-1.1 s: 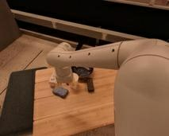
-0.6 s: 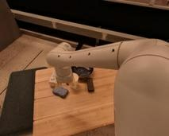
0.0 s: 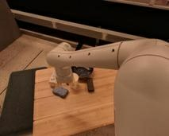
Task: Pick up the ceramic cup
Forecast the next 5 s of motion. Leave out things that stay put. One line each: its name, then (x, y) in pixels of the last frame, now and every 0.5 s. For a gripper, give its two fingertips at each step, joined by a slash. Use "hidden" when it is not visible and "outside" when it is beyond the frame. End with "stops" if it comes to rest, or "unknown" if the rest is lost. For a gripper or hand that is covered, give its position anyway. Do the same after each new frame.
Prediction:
robot's right gripper: (58, 89)/(75, 88) (58, 89)/(75, 88) (58, 89)/(75, 87) (62, 77)/(77, 74) (68, 70)/(83, 67) (68, 70)/(83, 67) (72, 74)/(86, 71) (75, 77)/(88, 74) (74, 79)/(87, 76) (77, 80)/(81, 79) (74, 75)/(75, 75)

